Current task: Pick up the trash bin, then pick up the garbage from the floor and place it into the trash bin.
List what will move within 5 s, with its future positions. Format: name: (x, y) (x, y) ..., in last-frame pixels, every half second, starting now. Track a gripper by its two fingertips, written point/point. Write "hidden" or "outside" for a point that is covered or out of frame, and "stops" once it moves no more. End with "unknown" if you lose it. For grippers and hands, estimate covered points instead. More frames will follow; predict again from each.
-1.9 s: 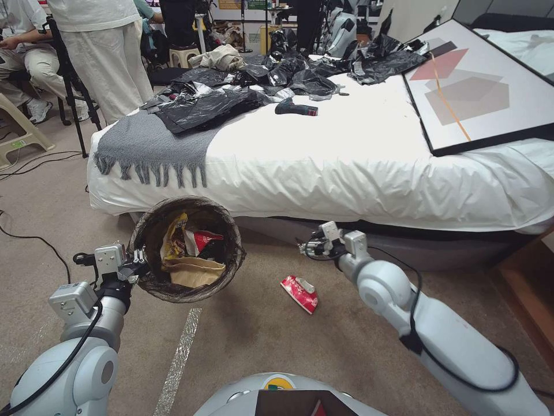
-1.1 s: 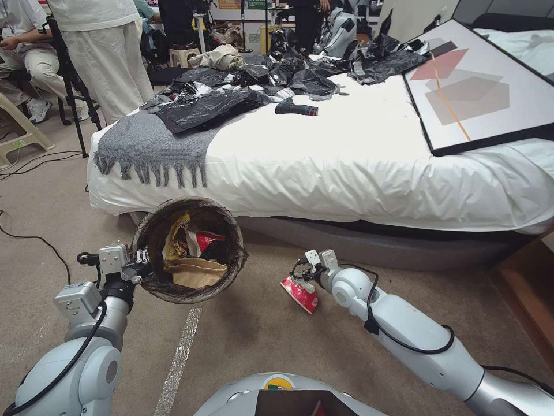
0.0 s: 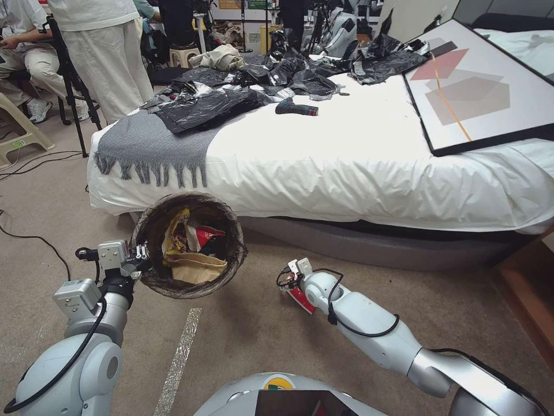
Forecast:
red and white paper bag: (300, 293) (300, 293) (306, 289) (306, 288) (307, 287) (309, 281) (299, 236) (269, 187) (226, 198) (192, 225) (188, 243)
robot's right gripper: (300, 270)/(279, 282) (314, 285)/(292, 295) (315, 280)/(297, 289) (309, 283)/(301, 287) (303, 284)/(303, 284) (309, 276)/(309, 276) (303, 230)/(303, 230) (276, 175)/(276, 175) (202, 183)/(202, 183) (194, 213)/(193, 213) (190, 233)/(189, 234)

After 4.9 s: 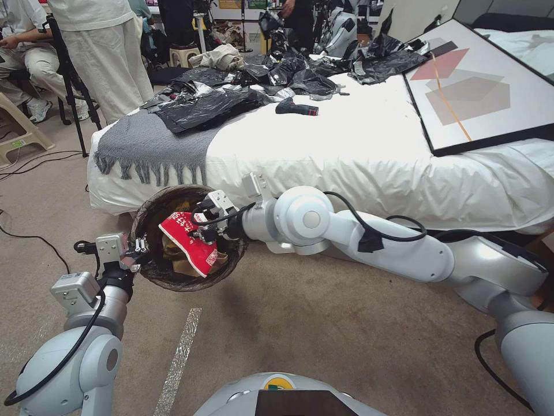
trash bin with black liner: (186, 238) (188, 237) (187, 237) (186, 236) (185, 233) (181, 234) (182, 244) (185, 257) (187, 261) (189, 260) (190, 258)
red and white paper bag: (190, 242) (179, 248) (179, 250) (179, 252) (179, 250) (176, 249) (177, 258) (179, 270) stops
robot's left gripper: (143, 224)/(143, 224) (143, 222)/(143, 222) (143, 224)/(143, 224) (141, 221)/(141, 221) (138, 218)/(138, 218) (135, 221)/(135, 221) (133, 223)/(133, 223) (138, 248)/(138, 248) (146, 244)/(147, 244) stops
robot's right gripper: (192, 231)/(192, 231) (186, 228)/(170, 234) (217, 189)/(182, 202) (295, 134)/(259, 141) (399, 149)/(356, 154) (420, 226)/(379, 226) (429, 238)/(388, 238) (422, 234)/(381, 234) (420, 234)/(379, 234) (414, 232)/(374, 232) (413, 231)/(373, 232)

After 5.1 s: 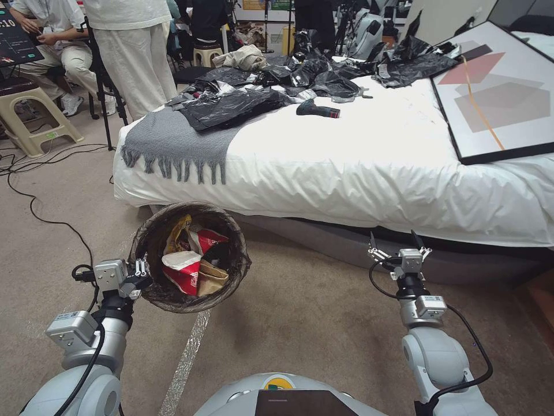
robot's right gripper: (412, 231)/(372, 231) (410, 230)/(371, 231) (410, 232)/(370, 233) (408, 234)/(369, 234) (407, 234)/(368, 234) (405, 233)/(366, 234) (402, 234)/(363, 235) stops

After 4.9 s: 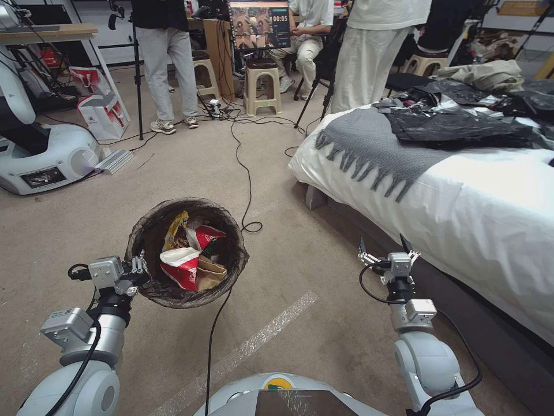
trash bin with black liner: (187, 253) (185, 251) (184, 251) (186, 250) (186, 250) (182, 251) (181, 258) (182, 271) (183, 281) (177, 289) (170, 291)
red and white paper bag: (181, 267) (179, 265) (178, 265) (179, 264) (179, 265) (177, 268) (177, 276) (179, 287) (179, 293) (175, 299) (171, 303)
robot's left gripper: (142, 239)/(142, 239) (140, 239)/(141, 239) (140, 239)/(140, 239) (140, 239)/(140, 239) (148, 237)/(148, 237) (141, 240)/(141, 240) (140, 252)/(141, 252) (148, 271)/(148, 271) (144, 279)/(148, 277) (123, 263)/(149, 251) (77, 241)/(130, 231)
robot's right gripper: (400, 234)/(362, 236) (400, 234)/(362, 235) (401, 235)/(362, 236) (401, 236)/(363, 237) (400, 237)/(362, 237) (398, 240)/(361, 241) (397, 243)/(359, 243) (392, 245)/(354, 246) (388, 247)/(351, 248) (388, 247)/(352, 248) (409, 242)/(369, 237)

